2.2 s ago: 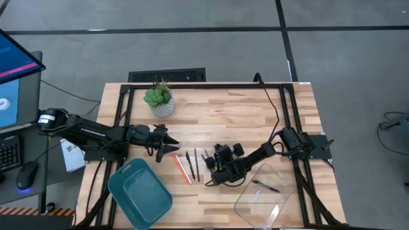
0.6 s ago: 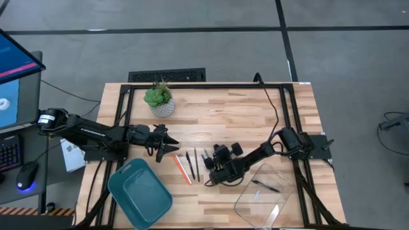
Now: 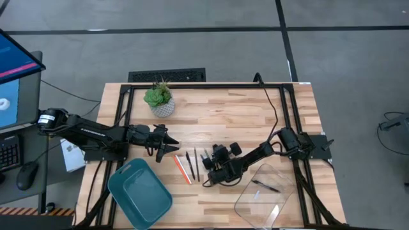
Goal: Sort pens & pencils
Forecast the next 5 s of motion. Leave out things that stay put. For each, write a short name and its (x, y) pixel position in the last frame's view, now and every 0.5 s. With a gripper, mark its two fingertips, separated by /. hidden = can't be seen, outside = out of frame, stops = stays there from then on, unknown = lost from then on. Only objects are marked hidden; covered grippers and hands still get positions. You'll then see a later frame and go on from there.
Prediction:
black pen: hidden hidden hidden hidden hidden hidden hidden (218, 149) (226, 165) (247, 171) (259, 174)
robot's right gripper: (215, 147)/(217, 146) (215, 147)/(217, 146) (216, 144)/(218, 142) (214, 142)/(216, 141) (208, 132)/(210, 130) (211, 121)/(214, 119) (209, 125)/(212, 123) (210, 139)/(212, 137) (216, 155)/(219, 152) (235, 160)/(237, 158) (246, 163)/(248, 160)

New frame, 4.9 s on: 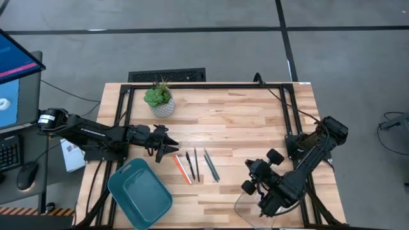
black pen: (258, 172) (265, 184) (266, 188) (267, 189) (266, 191) (264, 191) stops
robot's right gripper: (245, 162)/(247, 160) (252, 172)/(254, 169) (260, 184)/(262, 181) (257, 187)/(258, 184) (253, 185)/(254, 183) (252, 186)/(253, 183) (251, 187)/(253, 182) (245, 176)/(247, 171) (234, 160)/(237, 155) (225, 150)/(228, 146) (218, 146)/(221, 143)

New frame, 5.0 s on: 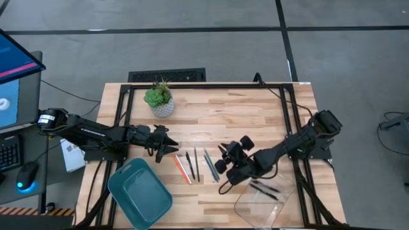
robot's left gripper: (179, 145)/(179, 150) (180, 144)/(180, 148) (175, 153)/(174, 158) (173, 152)/(172, 157) (175, 147)/(174, 153) (178, 155)/(176, 160) (177, 158)/(175, 163) stops

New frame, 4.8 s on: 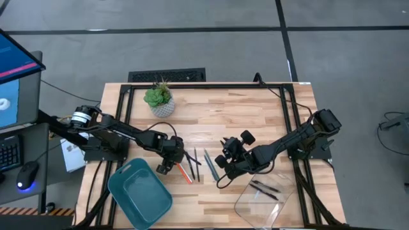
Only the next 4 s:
robot's left gripper: (178, 159)/(176, 164) (180, 160)/(177, 165) (184, 163)/(181, 168) (187, 168)/(184, 173) (188, 170)/(184, 174) (187, 169)/(184, 174) (188, 170)/(185, 175) (188, 169)/(185, 174) (192, 170)/(188, 174)

